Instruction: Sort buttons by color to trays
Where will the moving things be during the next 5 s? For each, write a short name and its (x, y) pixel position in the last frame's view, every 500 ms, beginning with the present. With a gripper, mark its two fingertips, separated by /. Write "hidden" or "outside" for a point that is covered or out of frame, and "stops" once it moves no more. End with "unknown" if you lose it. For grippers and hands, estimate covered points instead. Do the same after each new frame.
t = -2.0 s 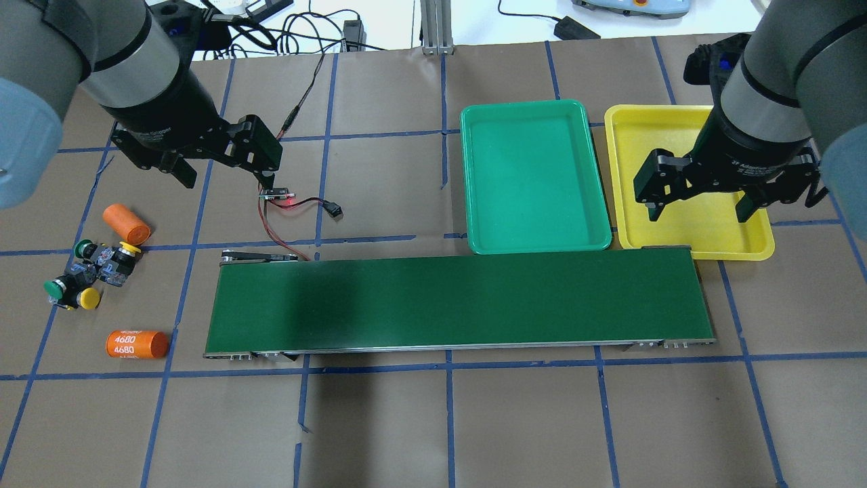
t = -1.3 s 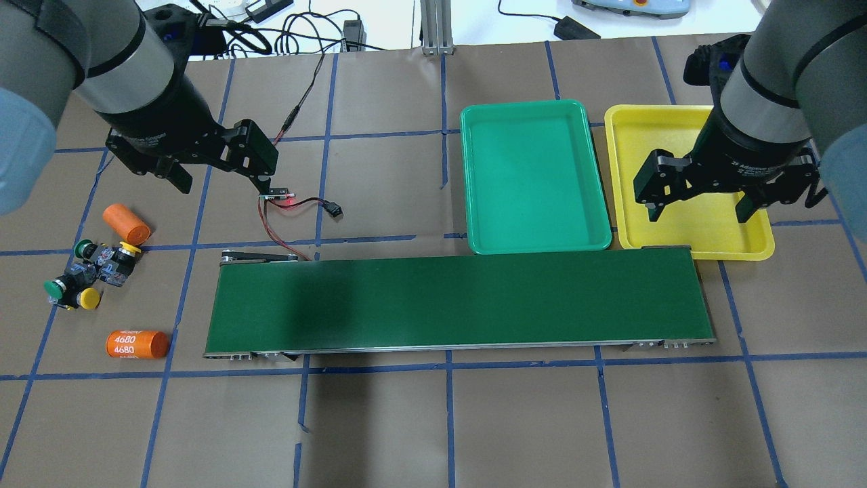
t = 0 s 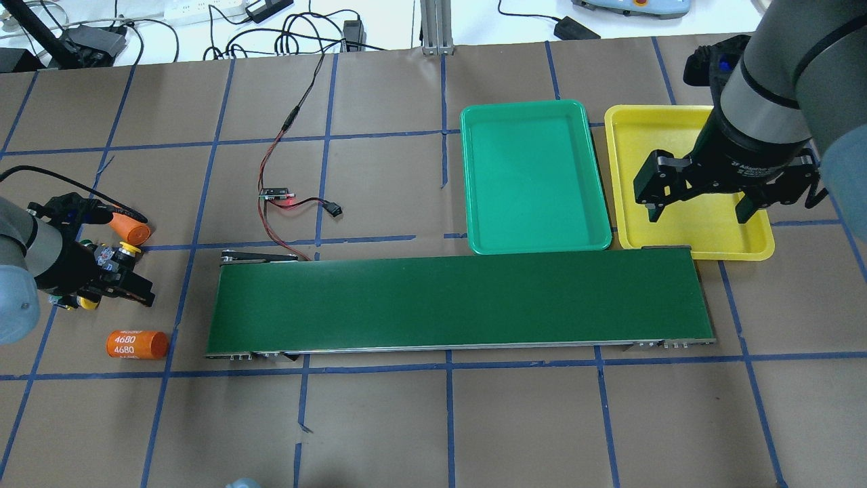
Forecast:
green push button: hidden (69, 282) (69, 282) (69, 282) (69, 281) (69, 278) (65, 270) (110, 237) (186, 230) (258, 233) (282, 263)
robot's left gripper: (102, 297)/(151, 299) (97, 272)/(142, 281) (70, 246)/(108, 263) (37, 269)/(71, 287) (45, 280)/(72, 295) (54, 286)/(72, 296) (54, 277)/(68, 286) (92, 243)/(105, 255) (154, 218)/(161, 237) (245, 231)/(248, 253) (286, 270)/(285, 293)

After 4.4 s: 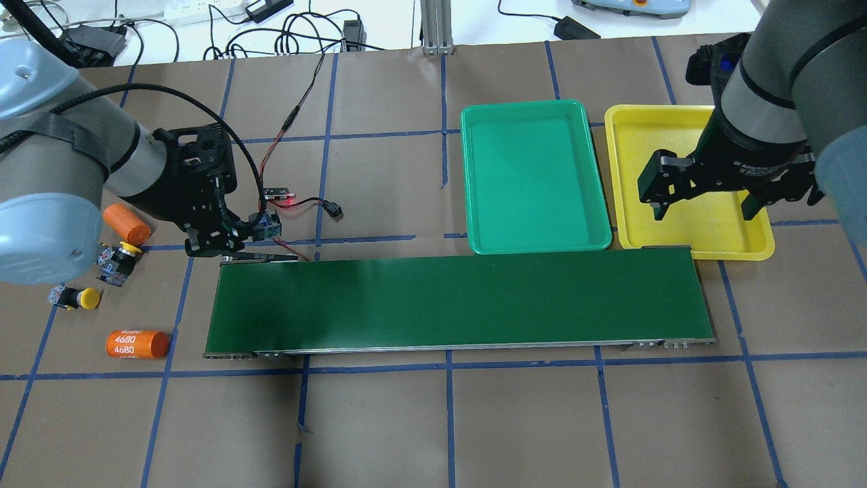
green push button: (255, 229) (278, 259) (302, 289) (314, 310) (319, 313) (327, 313) (341, 313) (353, 312) (364, 312) (375, 312) (386, 310)
robot's left gripper: (234, 225)/(238, 247) (282, 264)/(281, 287) (300, 294)/(299, 317) (297, 291)/(295, 327) (213, 256)/(222, 304) (127, 299)/(140, 342) (123, 317)/(133, 359) (133, 315)/(135, 361) (148, 324)/(141, 373) (154, 327)/(147, 375) (157, 332)/(150, 363)

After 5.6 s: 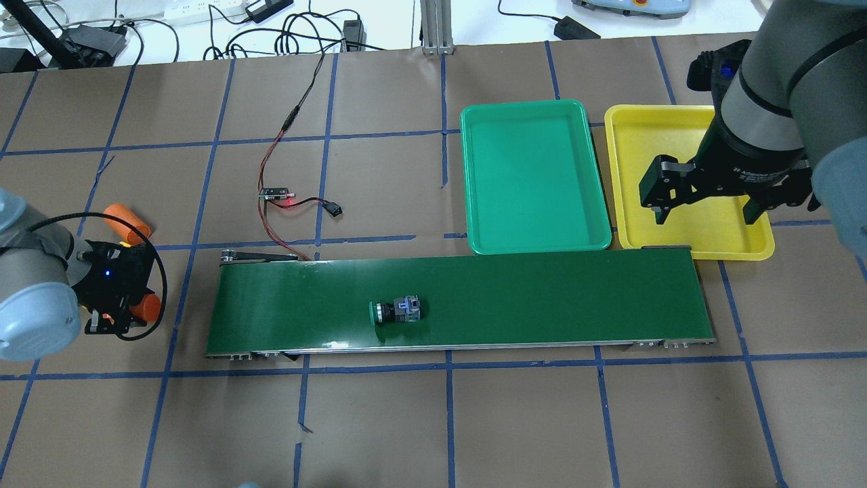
green push button: (396, 310) (410, 310) (423, 309) (434, 309) (446, 309) (456, 309) (466, 308) (479, 308) (490, 308) (503, 308) (515, 307)
orange cylinder marked 4680: (130, 309) (208, 269) (260, 290) (279, 303) (291, 298) (301, 300) (310, 299) (323, 299) (334, 298) (346, 298) (357, 298)
robot's left gripper: (157, 280)/(149, 306) (225, 254)/(219, 280) (280, 279)/(276, 305) (281, 282)/(279, 317) (232, 246)/(233, 293) (194, 208)/(184, 251) (160, 183)/(143, 221) (134, 196)/(116, 232) (138, 210)/(121, 244) (143, 217)/(129, 243) (145, 215)/(134, 236)
robot's right gripper: (662, 216)/(743, 216) (663, 215)/(744, 216) (664, 212)/(745, 222) (659, 210)/(734, 235) (644, 207)/(707, 245) (619, 222)/(669, 267) (602, 234)/(642, 283) (596, 241)/(635, 291) (594, 254)/(631, 304) (593, 254)/(630, 303) (594, 247)/(630, 297)

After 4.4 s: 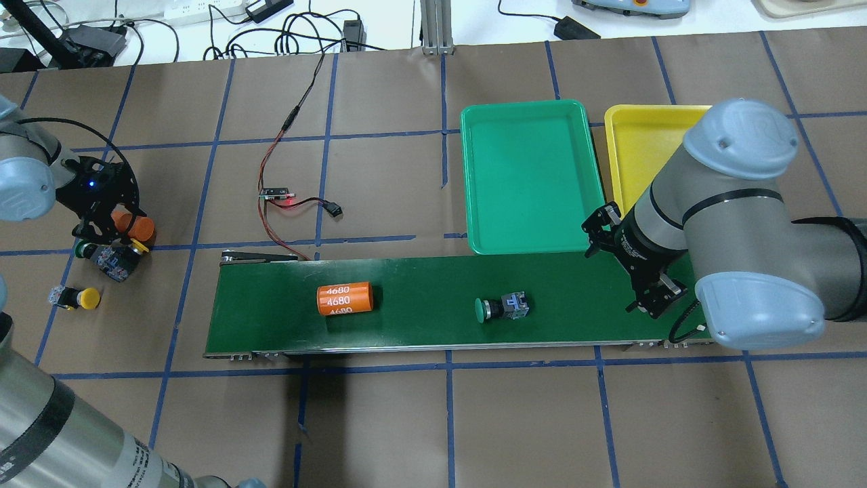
green push button: (501, 308) (513, 307) (525, 307) (536, 306) (547, 305) (558, 305) (570, 305) (581, 305) (591, 305) (601, 300) (610, 287)
orange cylinder marked 4680: (344, 298) (355, 298) (367, 297) (378, 297) (389, 297) (400, 297) (411, 297) (422, 296) (433, 296) (443, 295) (454, 294)
plain orange cylinder: (129, 224) (140, 224) (151, 224) (205, 251) (252, 301) (264, 313) (273, 306) (284, 306) (295, 306) (305, 306) (314, 305)
robot's left gripper: (142, 216)/(127, 245) (143, 216)/(132, 237) (159, 215)/(148, 237) (215, 245)/(204, 269) (263, 293)/(254, 319) (268, 292)/(259, 328) (225, 248)/(216, 296) (176, 220)/(171, 264) (139, 211)/(141, 251) (130, 227)/(135, 263) (131, 249)/(136, 282)
robot's right gripper: (593, 254)/(630, 303) (594, 248)/(630, 297) (593, 249)/(630, 298) (584, 244)/(619, 293) (572, 246)/(605, 294) (571, 253)/(600, 301) (573, 258)/(596, 305) (582, 261)/(605, 309) (598, 267)/(622, 313) (596, 273)/(620, 318) (606, 277)/(621, 301)

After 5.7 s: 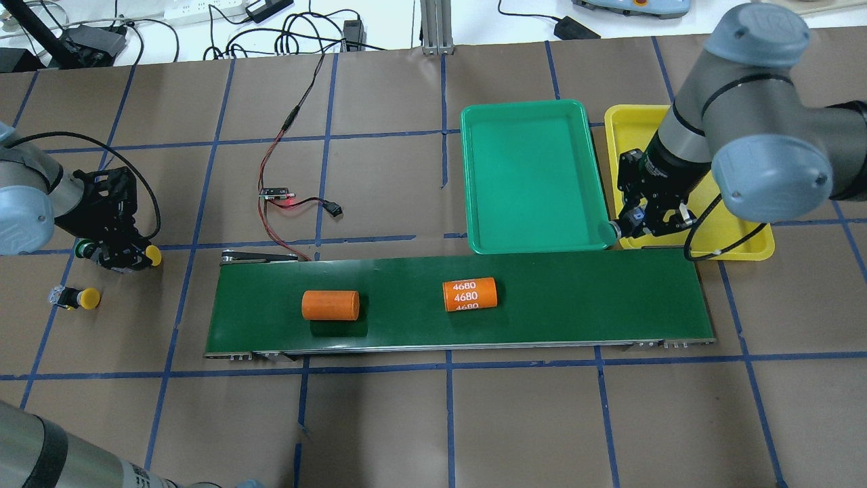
green push button: (625, 224) (613, 151) (592, 148) (573, 153) stops
orange cylinder marked 4680: (470, 294) (481, 294) (492, 293) (503, 293) (515, 292) (526, 291) (537, 291) (549, 291) (562, 290) (573, 290) (584, 290)
plain orange cylinder: (331, 305) (341, 305) (352, 304) (363, 304) (375, 304) (386, 303) (397, 302) (408, 302) (421, 302) (432, 302) (443, 301)
yellow push button: (137, 258) (142, 256) (141, 256) (140, 256) (144, 252) (165, 241) (214, 257) (260, 294) (277, 305) (286, 306) (297, 306)
robot's left gripper: (147, 248)/(148, 266) (156, 251)/(156, 252) (149, 242)/(149, 269) (153, 247)/(152, 274) (155, 249)/(154, 265) (183, 232)/(179, 249) (238, 251)/(233, 271) (274, 289)/(270, 309) (252, 266)/(250, 307) (193, 225)/(194, 266) (161, 205)/(151, 246)
robot's right gripper: (627, 220)/(638, 237) (619, 142)/(630, 156) (580, 125)/(590, 139) (563, 119)/(588, 153) (587, 127)/(623, 169) (622, 158)/(668, 204) (627, 169)/(677, 218) (629, 181)/(680, 228) (634, 193)/(686, 243) stops

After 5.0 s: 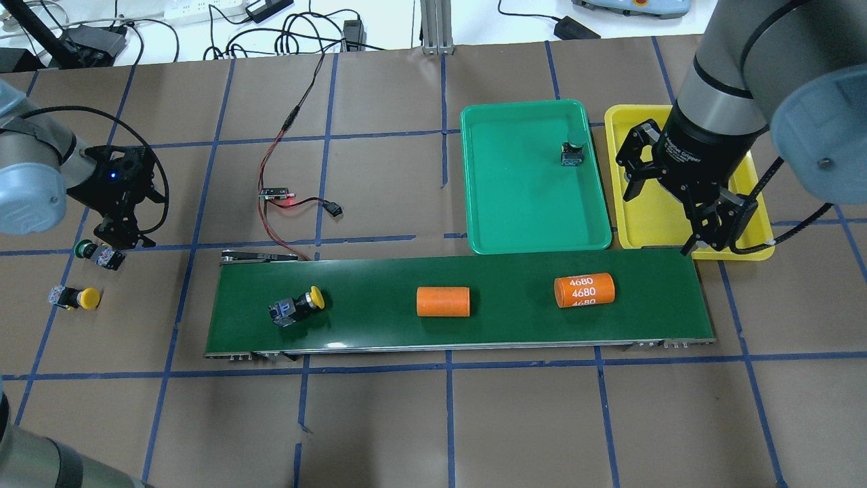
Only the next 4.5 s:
orange cylinder marked 4680: (584, 290) (596, 289) (608, 288) (621, 288) (633, 287) (645, 287) (657, 287) (668, 286) (679, 286) (690, 285)
plain orange cylinder: (443, 301) (455, 301) (467, 300) (480, 300) (492, 300) (503, 300) (514, 299) (526, 298) (537, 298) (547, 298)
yellow push button: (297, 306) (309, 306) (320, 306) (332, 305) (344, 305) (354, 304) (365, 304) (377, 304) (388, 304) (398, 303)
green push button: (98, 253) (98, 253) (97, 255) (96, 257) (97, 254) (124, 245) (172, 249) (228, 285) (252, 308) (261, 308)
robot's left gripper: (161, 205)/(151, 246) (127, 229)/(113, 268) (114, 241)/(101, 279) (114, 248)/(101, 284) (118, 255)/(111, 273) (136, 241)/(128, 259) (199, 245)/(191, 265) (253, 285)/(247, 307) (257, 293)/(254, 322) (186, 266)/(186, 303)

